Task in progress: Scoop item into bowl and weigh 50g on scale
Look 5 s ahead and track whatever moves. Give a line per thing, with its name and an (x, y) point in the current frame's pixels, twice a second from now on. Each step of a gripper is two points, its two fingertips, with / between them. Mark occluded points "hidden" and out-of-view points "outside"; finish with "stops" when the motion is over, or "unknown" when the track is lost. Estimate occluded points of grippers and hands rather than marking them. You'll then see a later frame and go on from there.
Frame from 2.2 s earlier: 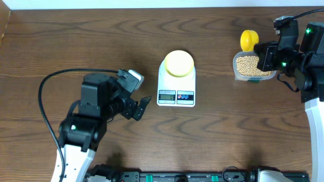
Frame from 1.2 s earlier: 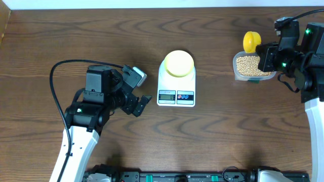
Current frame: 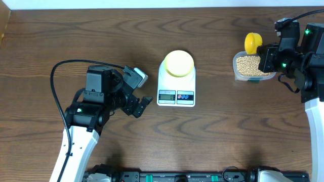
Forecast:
yellow plastic scoop: (255, 44) (255, 44) (255, 44) (255, 47) (258, 54) (262, 57) (267, 48) (272, 49) (271, 44) (265, 48) (267, 54)
robot's right gripper: (258, 49)/(258, 49) (258, 49)/(258, 49) (258, 49)/(258, 49) (257, 51)/(257, 51) (256, 57)/(256, 57) (267, 58)/(267, 58) (274, 50)/(274, 50) (277, 51)/(277, 51) (273, 40)/(273, 40) (268, 46)/(268, 46) (265, 53)/(265, 53)

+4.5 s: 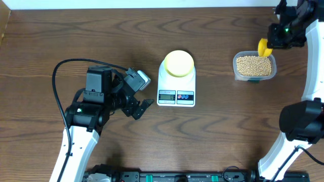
yellow plastic scoop: (265, 48) (267, 54) (268, 60) (266, 60) (265, 60) (265, 59) (265, 59) (267, 60) (268, 62) (267, 64) (264, 64)
robot's right gripper: (268, 46)/(268, 46) (265, 53)/(265, 53) (270, 56)/(270, 56) (269, 59)/(269, 59) (266, 57)/(266, 57) (265, 55)/(265, 55) (265, 54)/(265, 54) (264, 59)/(264, 59) (268, 57)/(268, 57) (267, 61)/(267, 61) (262, 62)/(262, 62)

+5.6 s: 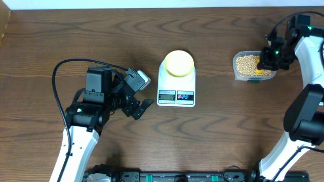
yellow plastic scoop: (260, 65) (260, 66) (261, 65) (270, 63) (269, 60) (260, 57) (229, 50) (203, 46) (196, 51) (190, 57) (185, 61)
robot's right gripper: (258, 67)/(258, 67) (260, 68)/(260, 68) (264, 67)/(264, 67) (277, 65)/(277, 65) (281, 67)/(281, 67) (268, 61)/(268, 61) (237, 49)/(237, 49) (208, 50)/(208, 50) (193, 60)/(193, 60) (192, 59)/(192, 59) (189, 62)/(189, 62)

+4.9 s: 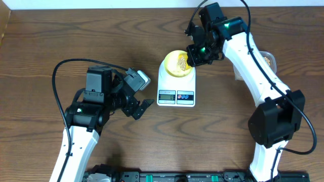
yellow plastic scoop: (185, 61) (185, 59) (182, 57) (180, 55) (179, 53) (178, 50) (198, 52) (232, 57) (258, 61) stops
robot's right gripper: (189, 62)/(189, 62) (190, 59)/(190, 59) (185, 59)/(185, 59) (184, 57)/(184, 57) (183, 58)/(183, 58) (183, 57)/(183, 57) (231, 40)/(231, 40) (268, 55)/(268, 55) (257, 61)/(257, 61) (252, 61)/(252, 61) (265, 63)/(265, 63)

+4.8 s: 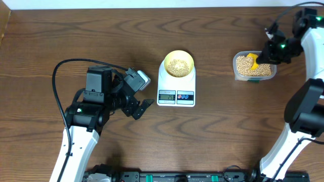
yellow plastic scoop: (254, 61) (263, 61) (265, 55) (237, 51) (205, 57) (188, 59) (184, 59) (184, 57) (187, 56) (213, 52) (239, 48)
robot's right gripper: (259, 61)/(259, 61) (274, 63)/(274, 63) (275, 58)/(275, 58) (247, 53)/(247, 53) (214, 57)/(214, 57) (193, 62)/(193, 62) (187, 56)/(187, 56) (185, 57)/(185, 57) (185, 56)/(185, 56) (189, 50)/(189, 50) (241, 38)/(241, 38)

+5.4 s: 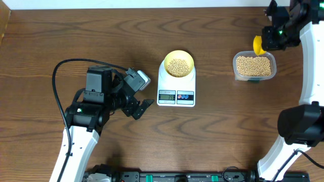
yellow plastic scoop: (260, 45) (263, 60) (265, 67) (262, 66) (260, 65) (264, 62) (265, 59) (250, 52) (221, 44) (195, 46) (182, 50)
robot's right gripper: (263, 46)/(263, 46) (262, 62)/(262, 62) (267, 64)/(267, 64) (256, 69)/(256, 69) (258, 67)/(258, 67) (271, 66)/(271, 66) (272, 65)/(272, 65) (262, 57)/(262, 57) (228, 46)/(228, 46) (199, 50)/(199, 50) (191, 55)/(191, 55)

